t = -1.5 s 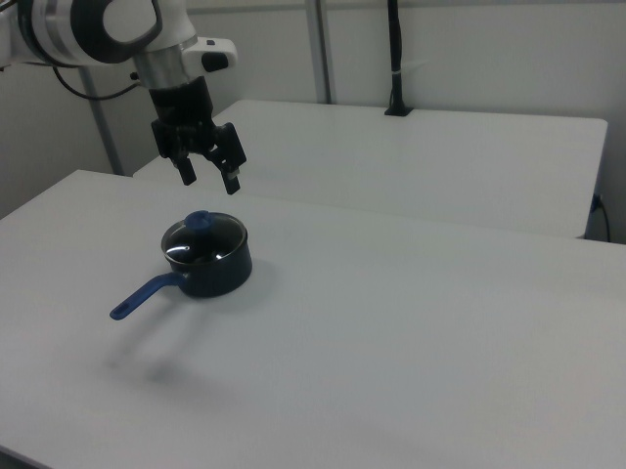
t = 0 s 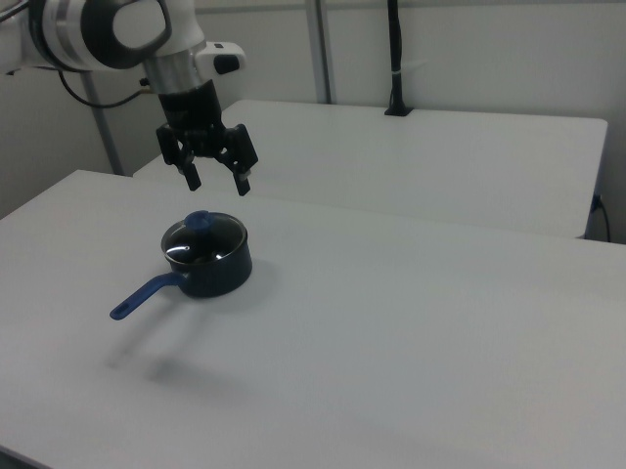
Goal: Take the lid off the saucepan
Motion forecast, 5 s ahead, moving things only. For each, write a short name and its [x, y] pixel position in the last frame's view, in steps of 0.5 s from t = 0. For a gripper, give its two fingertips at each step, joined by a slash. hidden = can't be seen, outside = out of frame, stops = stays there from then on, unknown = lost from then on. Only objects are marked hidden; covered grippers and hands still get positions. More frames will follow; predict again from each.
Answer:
glass lid with blue knob: [203, 237] [203, 237] [203, 237] [203, 237] [203, 237] [205, 229] [206, 216] [218, 230] [256, 316] [277, 359] [282, 364]
gripper: [245, 193]/[200, 189] [232, 193]/[204, 178] [224, 226]/[206, 205] [213, 231]/[197, 209] [202, 233]/[187, 211] [203, 234]/[192, 218] [206, 219]/[194, 204] [219, 207]/[199, 199] [273, 297]/[244, 291] [299, 359]/[270, 351] [309, 335]/[271, 321]

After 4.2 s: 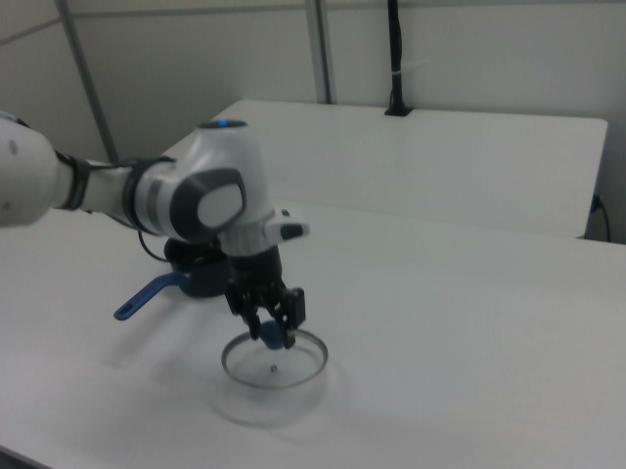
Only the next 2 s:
glass lid with blue knob: [275, 357] [280, 362] [285, 367] stops
gripper: [290, 345]/[261, 337] [304, 360]/[267, 349] [292, 265]/[255, 254] [215, 204]/[184, 193] [240, 198]/[200, 191]

